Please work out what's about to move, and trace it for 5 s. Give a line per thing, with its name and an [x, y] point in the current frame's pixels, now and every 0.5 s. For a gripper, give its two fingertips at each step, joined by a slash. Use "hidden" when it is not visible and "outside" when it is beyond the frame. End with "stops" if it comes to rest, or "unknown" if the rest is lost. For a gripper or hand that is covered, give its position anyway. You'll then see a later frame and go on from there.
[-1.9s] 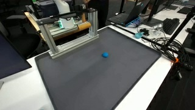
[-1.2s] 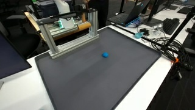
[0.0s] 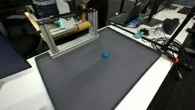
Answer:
gripper: outside outside outside outside [79, 2]/[90, 2] [78, 6]/[89, 5] [77, 7]/[88, 6] [79, 9]/[86, 8] stops

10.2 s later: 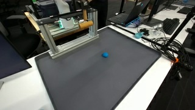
wooden dough roller: [86, 19] [91, 16] [101, 15] [107, 19] [108, 22] [108, 29] [108, 36] [108, 43] [107, 45] [108, 46] [108, 47]
gripper: [81, 7]/[86, 6] [86, 0]/outside outside [104, 3]/[110, 2] [105, 7]/[111, 6] [106, 21]/[112, 19] [105, 28]/[111, 27] [106, 32]/[111, 31] [106, 35]/[111, 34] [106, 37]/[111, 36] [106, 38]/[112, 37]

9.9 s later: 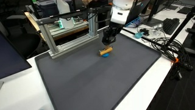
wooden dough roller: [107, 48] [106, 47] [103, 44] [100, 41] [101, 40] [105, 41] [105, 45] [105, 50] [105, 52] stops
gripper: [107, 42]/[112, 40] [106, 41]/[111, 39] [103, 40]/[107, 38] [99, 33]/[103, 31] [103, 25]/[105, 23] [107, 28]/[108, 25] [106, 33]/[106, 30] [106, 39]/[107, 36] [107, 41]/[108, 37] stops

